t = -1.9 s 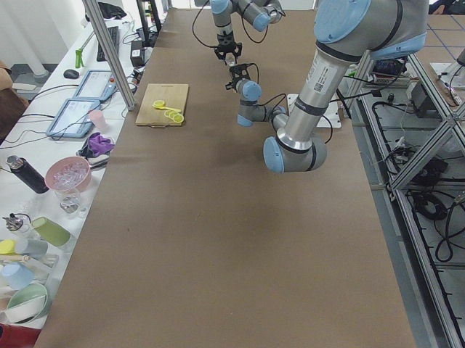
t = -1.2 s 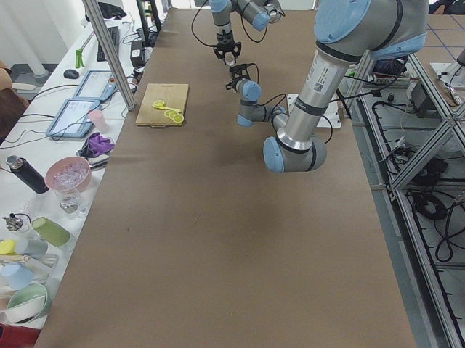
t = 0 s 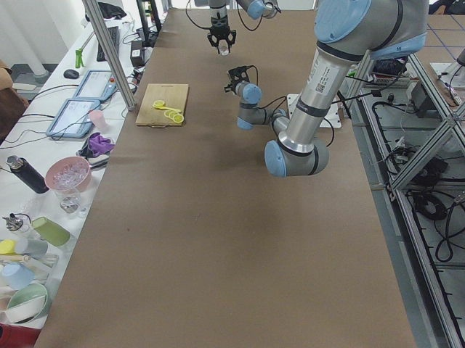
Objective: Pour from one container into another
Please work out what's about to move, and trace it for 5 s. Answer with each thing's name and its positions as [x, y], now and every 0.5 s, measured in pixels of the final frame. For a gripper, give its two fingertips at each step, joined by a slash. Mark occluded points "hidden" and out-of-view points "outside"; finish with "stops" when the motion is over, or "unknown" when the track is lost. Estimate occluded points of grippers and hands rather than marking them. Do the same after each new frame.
small clear glass cup: [223, 48] [226, 33] [228, 19] [229, 15] [230, 11] [230, 9] [227, 10] [222, 10] [216, 10] [211, 10] [207, 12]
steel jigger: [232, 79] [233, 85] [234, 92] [233, 103] [233, 115] [232, 127] [230, 142] [228, 152] [227, 152] [221, 148] [212, 143]
robot's left gripper: [232, 84]/[235, 83] [234, 86]/[237, 85] [233, 97]/[237, 95] [231, 110]/[235, 109] [230, 120]/[234, 118] [229, 130]/[232, 128] [227, 144]/[229, 141] [229, 159]/[231, 155] [227, 157]/[229, 154] [224, 149]/[226, 145] [212, 144]/[213, 142]
robot's right gripper: [231, 55]/[222, 56] [234, 43]/[225, 43] [235, 29]/[226, 29] [234, 22]/[226, 22] [236, 19]/[228, 19] [237, 18]/[229, 18] [233, 18]/[225, 18] [230, 21]/[222, 21] [222, 20]/[215, 20] [216, 18]/[209, 17] [212, 20]/[206, 18]

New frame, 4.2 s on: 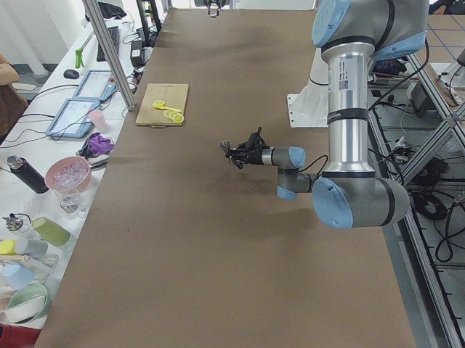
small clear glass cup: [214, 9] [210, 11] [207, 13] [210, 20] [213, 27] [218, 35] [220, 41] [222, 46] [223, 50] [225, 51] [227, 51]
steel jigger: [227, 152] [218, 146] [210, 141] [209, 143] [209, 145] stops
robot's left gripper: [226, 155]/[228, 152] [221, 146]/[223, 143] [209, 146]/[211, 143] [208, 149]/[210, 147] [208, 149]/[210, 147] [208, 150]/[210, 147] [208, 150]/[210, 147] [209, 149]/[211, 146] [209, 149]/[213, 143] [209, 149]/[217, 139] [219, 146]/[228, 133]
robot's right gripper: [220, 20]/[212, 19] [215, 17]/[208, 16] [211, 23]/[204, 21] [211, 31]/[205, 28] [217, 37]/[211, 34] [223, 44]/[216, 42] [226, 51]/[220, 49] [227, 56]/[220, 55] [227, 59]/[220, 58] [230, 59]/[223, 59] [233, 59]/[226, 59]

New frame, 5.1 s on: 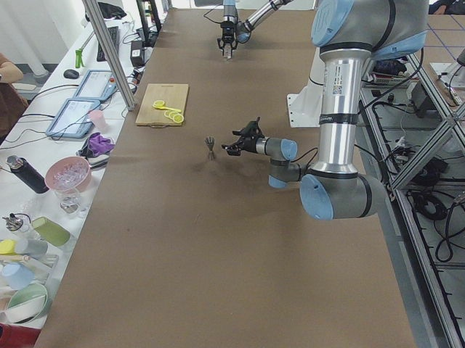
robot's left gripper: [223, 146]/[232, 133] [229, 142]/[240, 130] [227, 136]/[237, 126] [214, 130]/[226, 121] [200, 124]/[211, 114] [193, 146]/[201, 133] [197, 188]/[200, 170] [215, 226]/[212, 203] [231, 247]/[228, 222] stops

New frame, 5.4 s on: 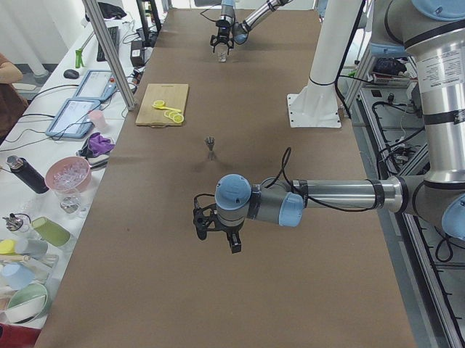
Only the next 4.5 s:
robot's right gripper: [229, 58]/[216, 56] [226, 54]/[213, 52] [222, 45]/[209, 43] [214, 33]/[202, 30] [205, 27]/[195, 23] [199, 23]/[194, 18] [199, 18]/[198, 12] [209, 8]/[213, 1] [223, 9]/[228, 2] [232, 10]/[238, 5]

